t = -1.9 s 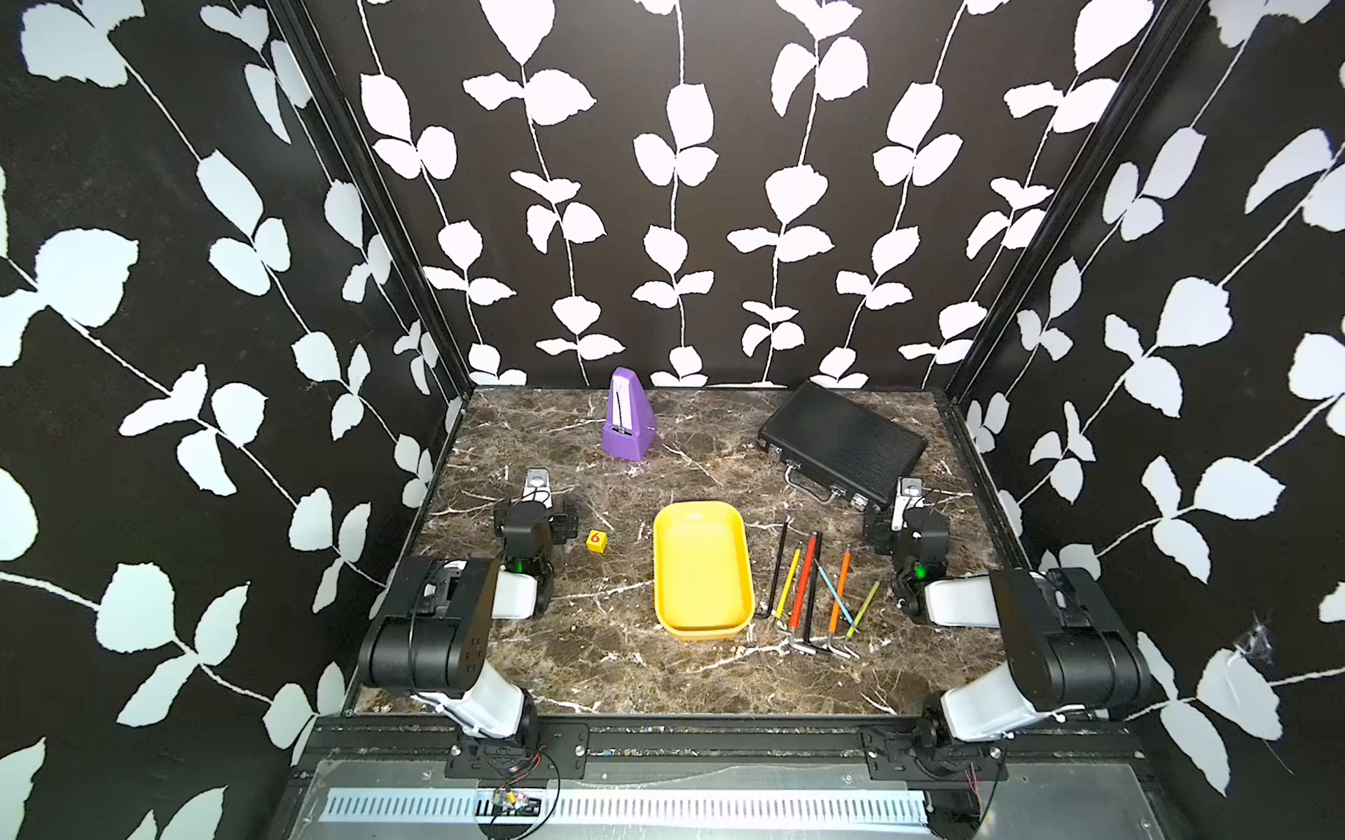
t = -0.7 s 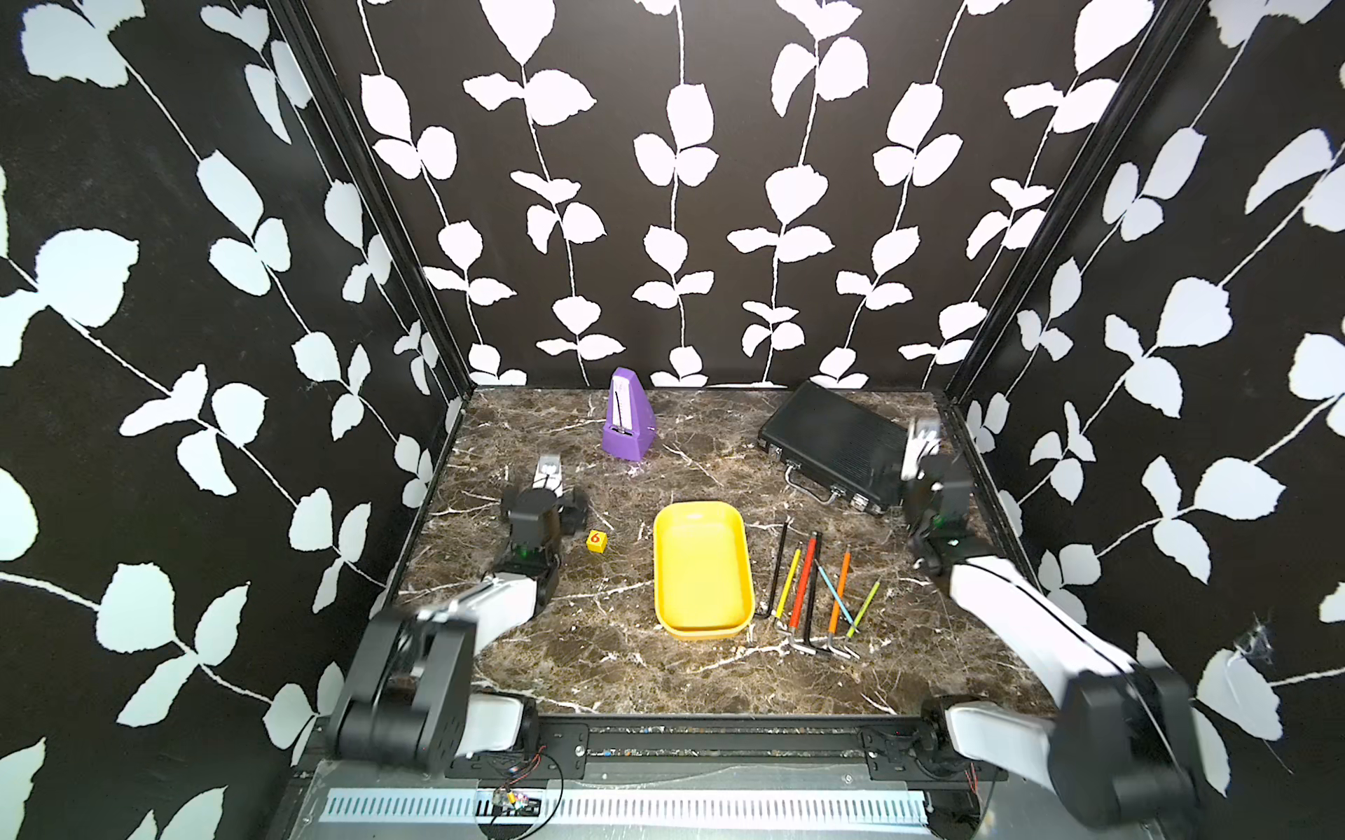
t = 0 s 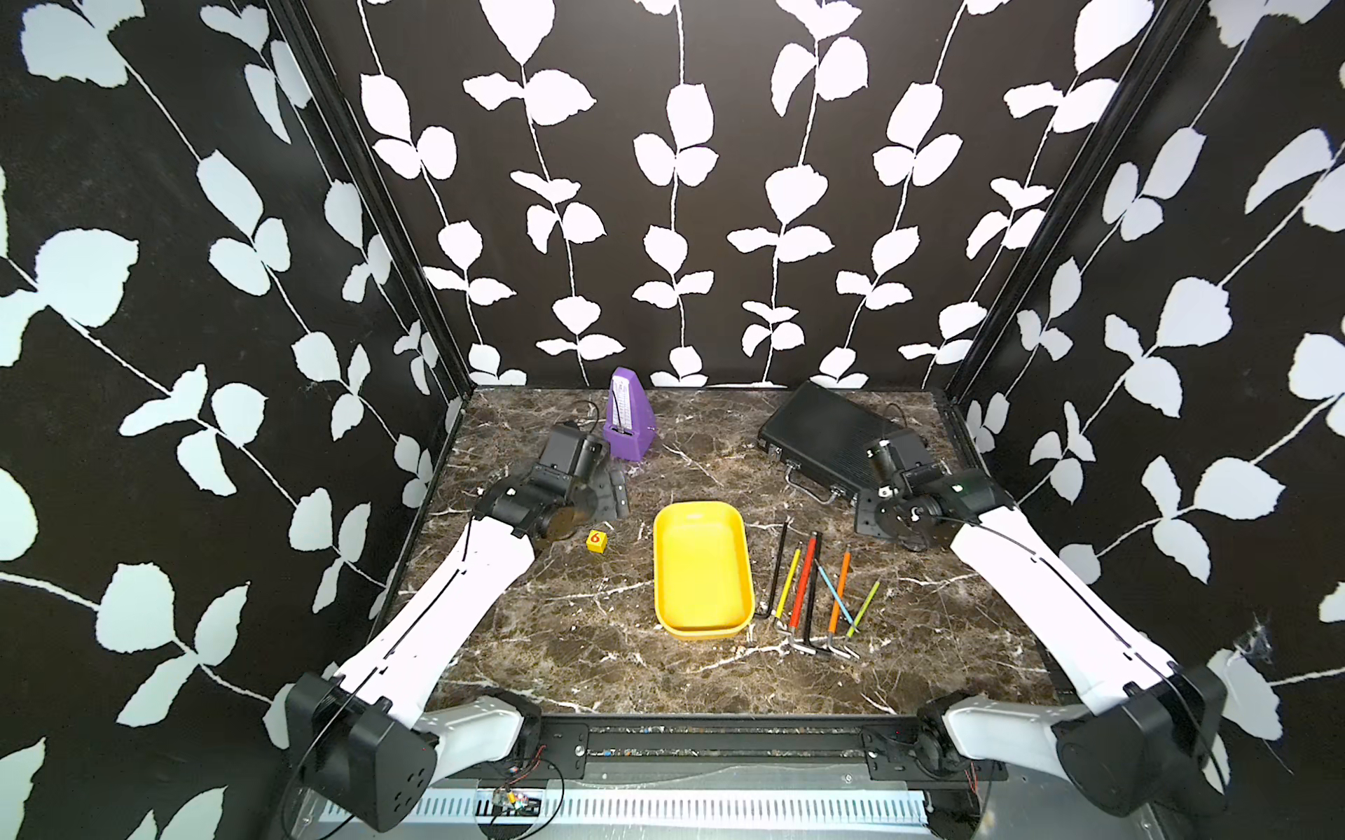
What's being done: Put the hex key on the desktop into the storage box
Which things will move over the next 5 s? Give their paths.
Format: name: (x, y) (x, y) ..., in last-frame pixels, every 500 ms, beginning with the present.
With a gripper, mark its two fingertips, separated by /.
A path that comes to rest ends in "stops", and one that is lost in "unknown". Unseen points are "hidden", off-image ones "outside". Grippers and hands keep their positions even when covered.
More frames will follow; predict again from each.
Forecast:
thin black hex key: (773, 571) (773, 571) (773, 571) (773, 571) (773, 571) (784, 567) (748, 553) (718, 558) (708, 566) (710, 576) (712, 581)
left gripper: (572, 485)/(622, 487) (544, 563)/(591, 559) (544, 571)/(588, 571) (544, 571)/(588, 571) (542, 569)/(586, 569) stops
right gripper: (862, 523)/(923, 533) (784, 567)/(834, 569) (761, 563)/(803, 569) (759, 563)/(799, 569) (769, 561)/(786, 563) (780, 556)/(792, 559) (745, 544)/(758, 544) (714, 548)/(727, 548) (705, 557)/(718, 557) (706, 568)/(718, 568) (708, 576)/(722, 576)

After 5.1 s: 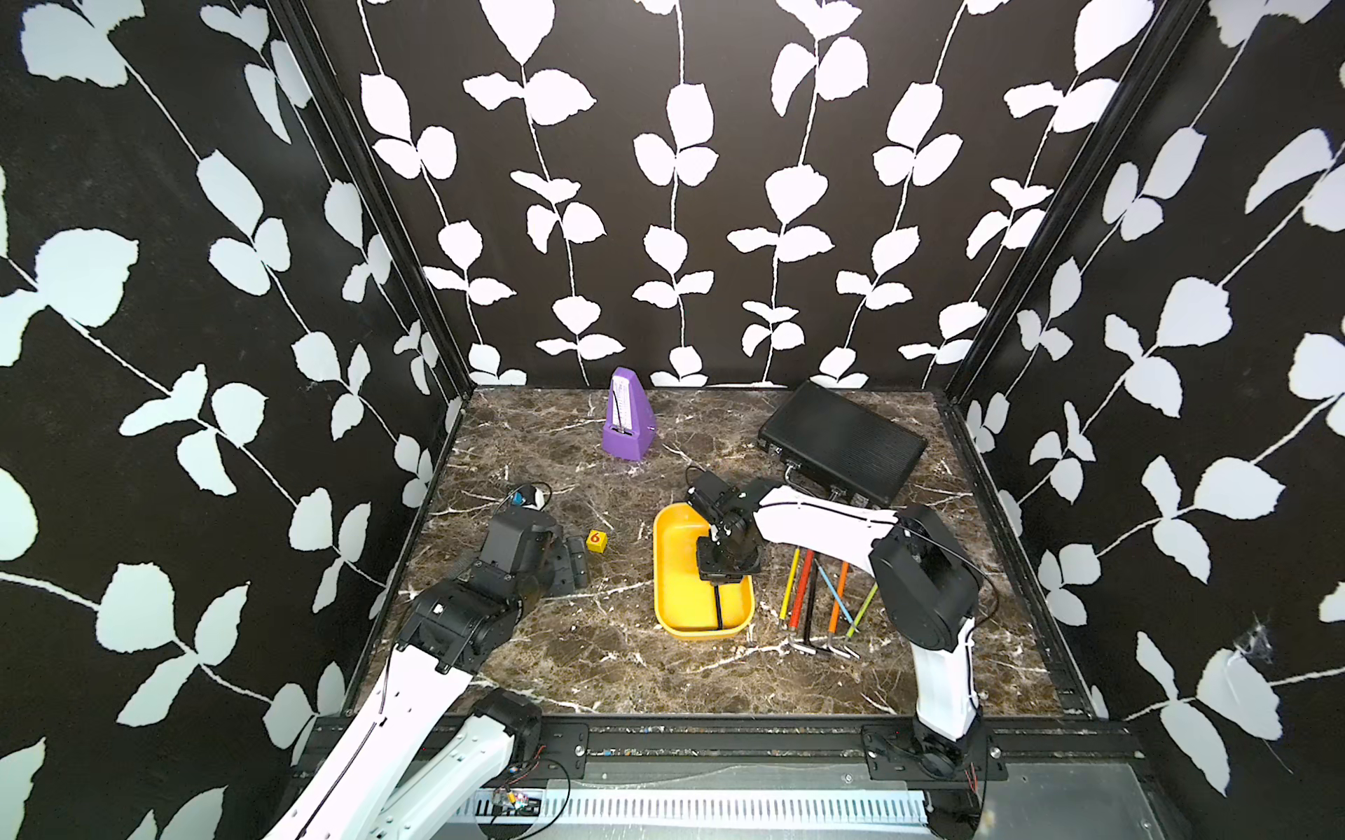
yellow hex key: (790, 590) (790, 590) (790, 590) (790, 590) (790, 590) (790, 590) (792, 563) (761, 539) (721, 554) (706, 566) (707, 573)
left gripper: (536, 561)/(580, 561) (538, 559)/(582, 559) (551, 556)/(574, 552) (544, 580)/(567, 573) (554, 578)/(577, 571) (555, 577)/(578, 571) (563, 581)/(588, 575) (583, 587)/(608, 583) (595, 589)/(620, 587) stops
right gripper: (708, 577)/(723, 577) (712, 571)/(736, 571) (782, 554)/(807, 556) (773, 571)/(801, 573) (777, 580)/(803, 583) (783, 582)/(797, 584) (786, 554)/(798, 556) (754, 531)/(767, 533) (715, 547)/(728, 547) (698, 561)/(711, 561) (700, 565)/(716, 566)

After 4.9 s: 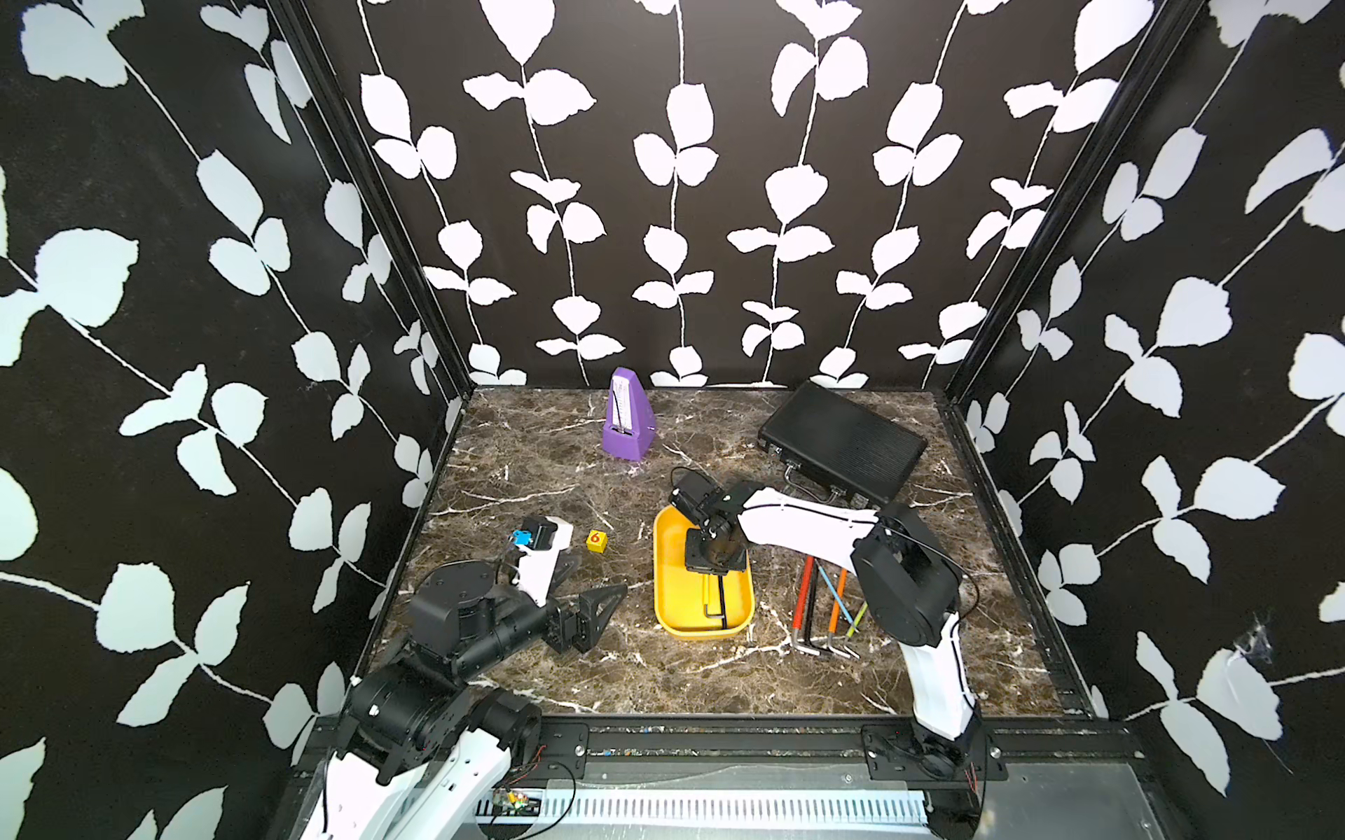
red hex key: (805, 588) (805, 588) (805, 588) (805, 588) (805, 588) (804, 587) (782, 576) (743, 557) (717, 557) (706, 566) (702, 568)
right gripper: (698, 569)/(712, 569) (705, 555)/(726, 557) (780, 576)/(805, 580) (790, 595)/(815, 599) (792, 600)/(811, 603) (793, 598)/(808, 600) (772, 585)/(787, 587) (734, 564)/(749, 565) (709, 564)/(723, 564) (697, 573)/(712, 573) (695, 570)/(709, 570)

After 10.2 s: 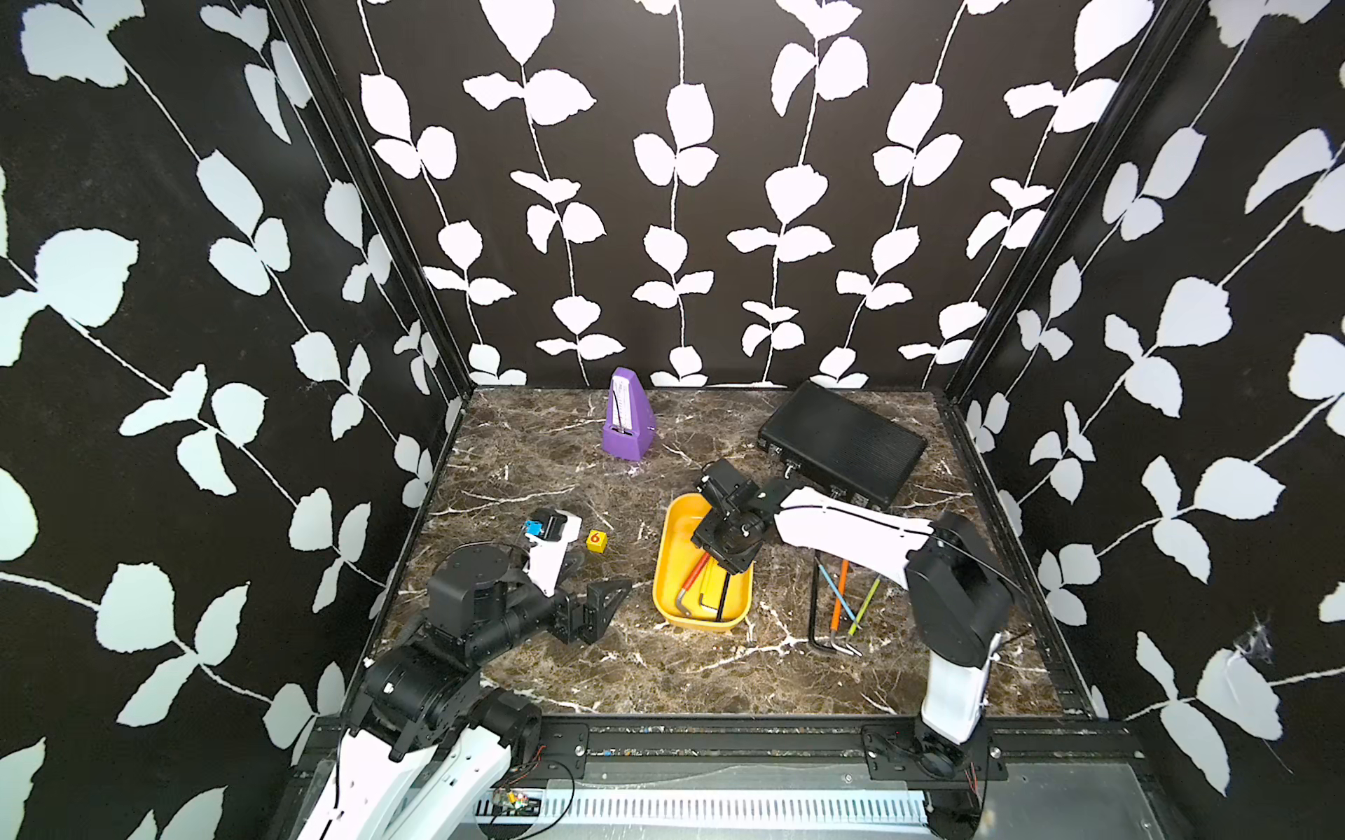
right gripper: (696, 546)/(727, 569) (711, 529)/(742, 550) (717, 524)/(746, 536) (702, 529)/(733, 542) (706, 535)/(727, 544) (704, 531)/(721, 540) (704, 533)/(721, 543) (702, 538)/(724, 550) (705, 523)/(732, 543) (750, 506)/(781, 522) (776, 550)/(806, 559)

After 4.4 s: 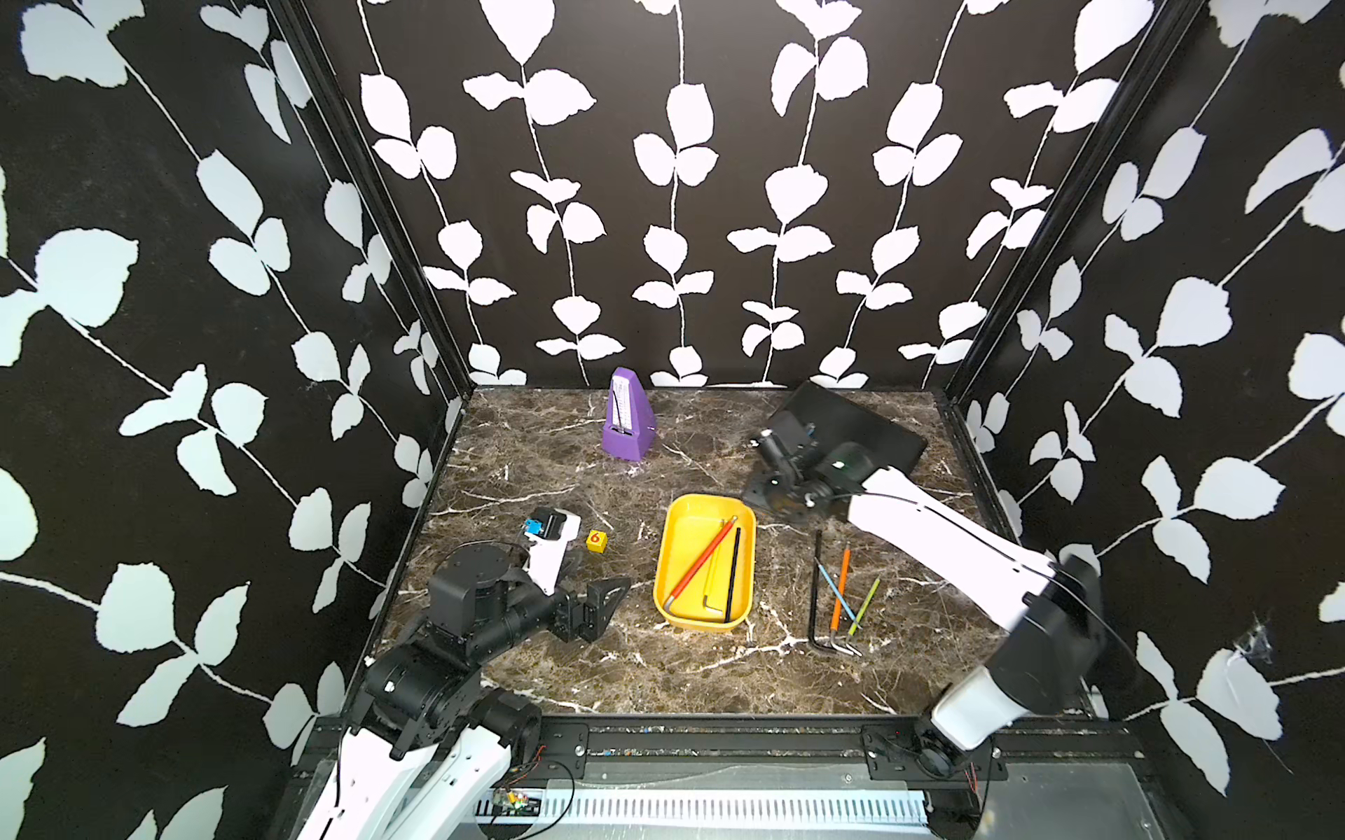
large black hex key: (817, 592) (817, 592) (817, 592) (814, 592) (805, 574) (772, 543) (709, 539) (704, 551) (701, 563) stops
right gripper: (746, 500)/(778, 517) (772, 544)/(803, 554) (799, 588)/(828, 592) (802, 590)/(821, 592) (794, 572)/(811, 575) (762, 540)/(778, 544) (697, 540)/(714, 544) (692, 552)/(709, 556) (690, 563)/(707, 565) (687, 558)/(714, 562) (689, 548)/(718, 552)

